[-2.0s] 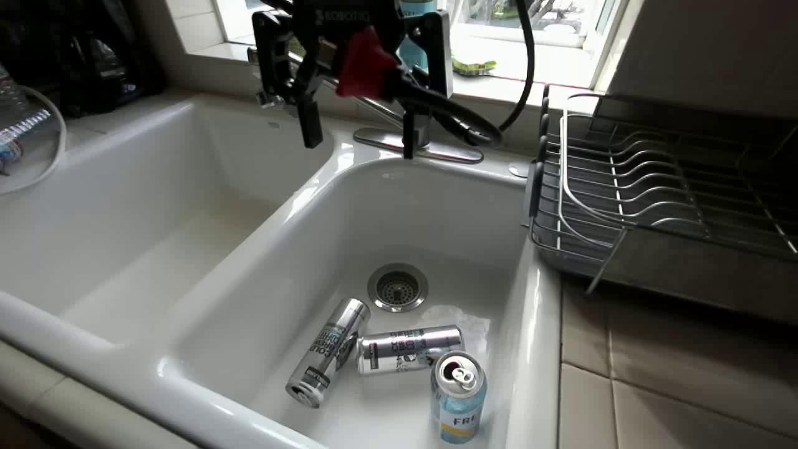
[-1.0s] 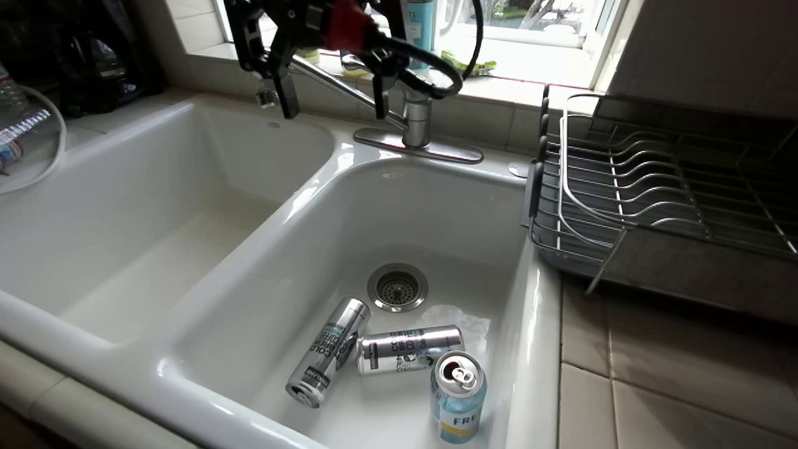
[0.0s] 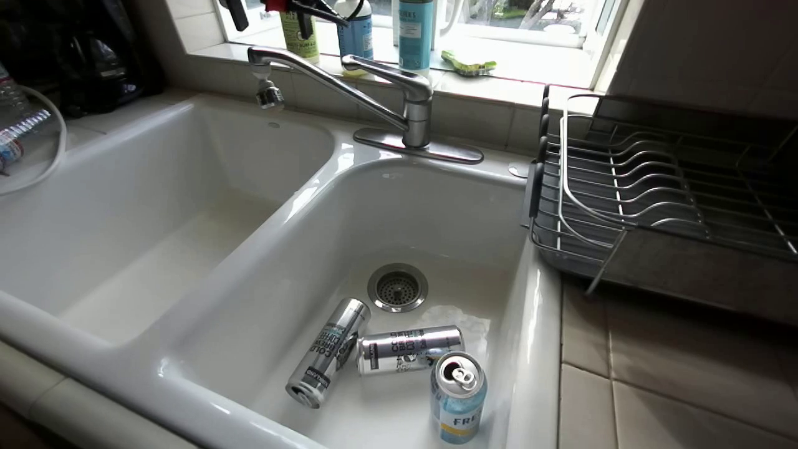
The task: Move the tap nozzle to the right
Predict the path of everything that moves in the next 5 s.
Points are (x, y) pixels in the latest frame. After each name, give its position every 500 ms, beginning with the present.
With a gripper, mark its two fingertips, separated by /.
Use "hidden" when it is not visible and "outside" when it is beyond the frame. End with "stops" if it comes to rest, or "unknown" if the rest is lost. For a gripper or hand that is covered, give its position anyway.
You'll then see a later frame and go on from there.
chrome tap spout with nozzle: (319, 81) (319, 81) (319, 81) (319, 82) (320, 85) (324, 91) (333, 99) (345, 107) stops
black robot gripper: (243, 29)/(308, 37) (261, 42)/(313, 53) (261, 51)/(307, 62) (272, 55)/(320, 67) (277, 58)/(326, 73) (283, 66)/(336, 83) (301, 77)/(360, 90) (316, 90)/(384, 104) (309, 80)/(379, 75) (304, 68)/(374, 42) (312, 59)/(376, 18)

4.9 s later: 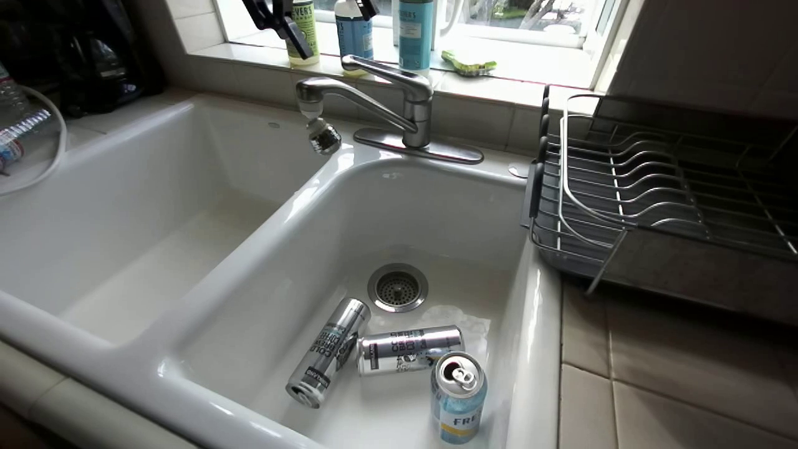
chrome tap lever handle: (393, 76) (393, 76) (393, 76) (393, 76) (395, 75) (397, 71) (399, 68) (402, 67) stops
black robot gripper: (308, 57)/(373, 16) (323, 63)/(385, 23) (336, 69)/(393, 31) (343, 72)/(399, 36) (349, 76)/(406, 38) (357, 71)/(412, 31) (361, 65)/(416, 24) (365, 58)/(420, 17) (366, 51)/(424, 13) (366, 45)/(428, 8) (359, 37)/(424, 7)

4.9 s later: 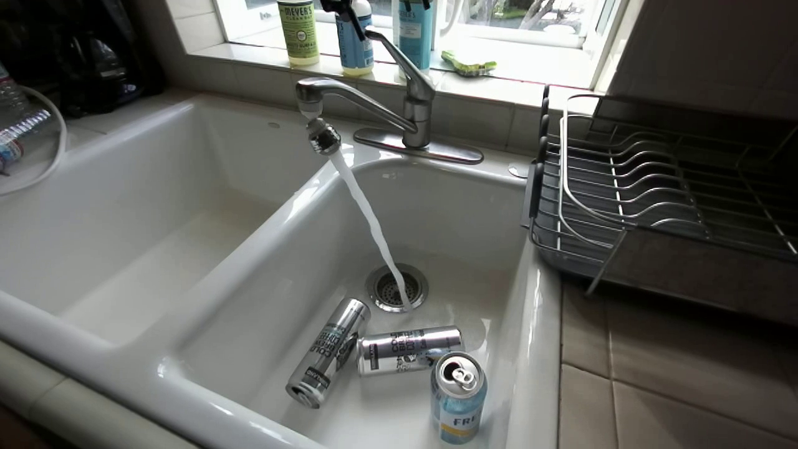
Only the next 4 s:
black robot gripper: (364, 39)/(428, 7) (329, 27)/(401, 7) (295, 24)/(375, 11) (275, 37)/(353, 32) (254, 50)/(332, 52) (229, 63)/(307, 72) (194, 73)/(275, 87) (181, 75)/(263, 91) (181, 75)/(262, 91)

